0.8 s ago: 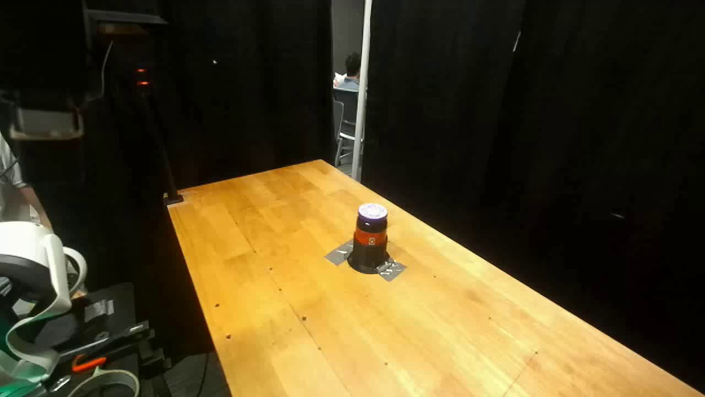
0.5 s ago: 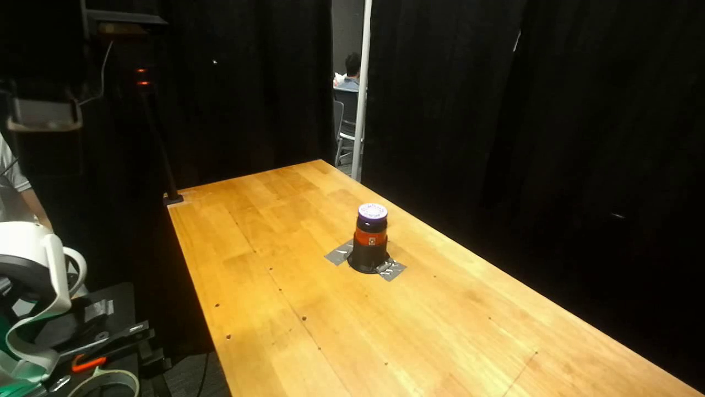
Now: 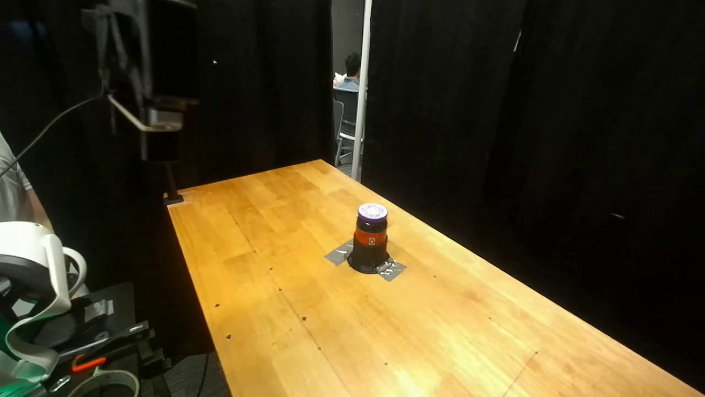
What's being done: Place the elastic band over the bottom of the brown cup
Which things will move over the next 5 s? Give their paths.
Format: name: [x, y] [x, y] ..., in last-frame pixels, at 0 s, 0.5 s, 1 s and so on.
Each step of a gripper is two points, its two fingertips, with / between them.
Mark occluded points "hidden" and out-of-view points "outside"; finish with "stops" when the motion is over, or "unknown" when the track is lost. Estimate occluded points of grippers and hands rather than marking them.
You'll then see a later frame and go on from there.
elastic band: [143, 116] [268, 149] [320, 167] [357, 183] [376, 196] [387, 203] [383, 209] [379, 214] [374, 219] [364, 223] [356, 228]
gripper: [160, 162]/[130, 138] [288, 173]/[254, 161] [347, 193]/[316, 180] [372, 197]/[343, 185] [391, 209]/[362, 196] [402, 215]/[374, 202] [398, 227]/[371, 211] [394, 233]/[367, 217] [389, 234]/[362, 219] [377, 243]/[348, 225] [369, 254]/[339, 233]

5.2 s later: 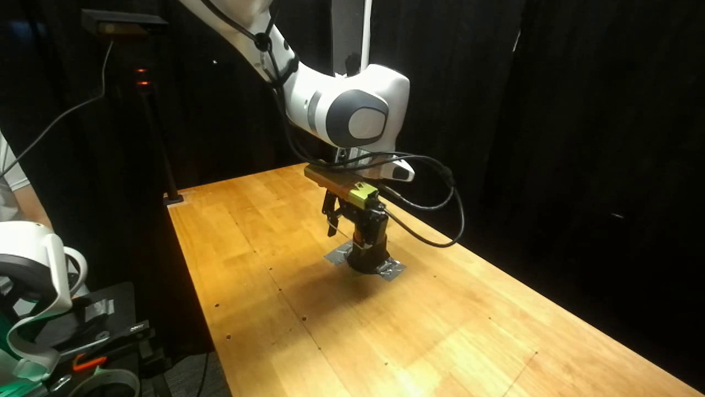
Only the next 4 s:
elastic band: [355, 229] [358, 229] [362, 227] [362, 224] [360, 224] [358, 224] [355, 223] [364, 223] [371, 223]
gripper: [361, 255]/[332, 235] [346, 248]/[335, 242] [344, 250]/[340, 248] [343, 241]/[342, 240] [336, 233]/[335, 233] [336, 226]/[335, 226] [329, 227]/[328, 226] [330, 217]/[329, 216] [319, 232]/[314, 229]

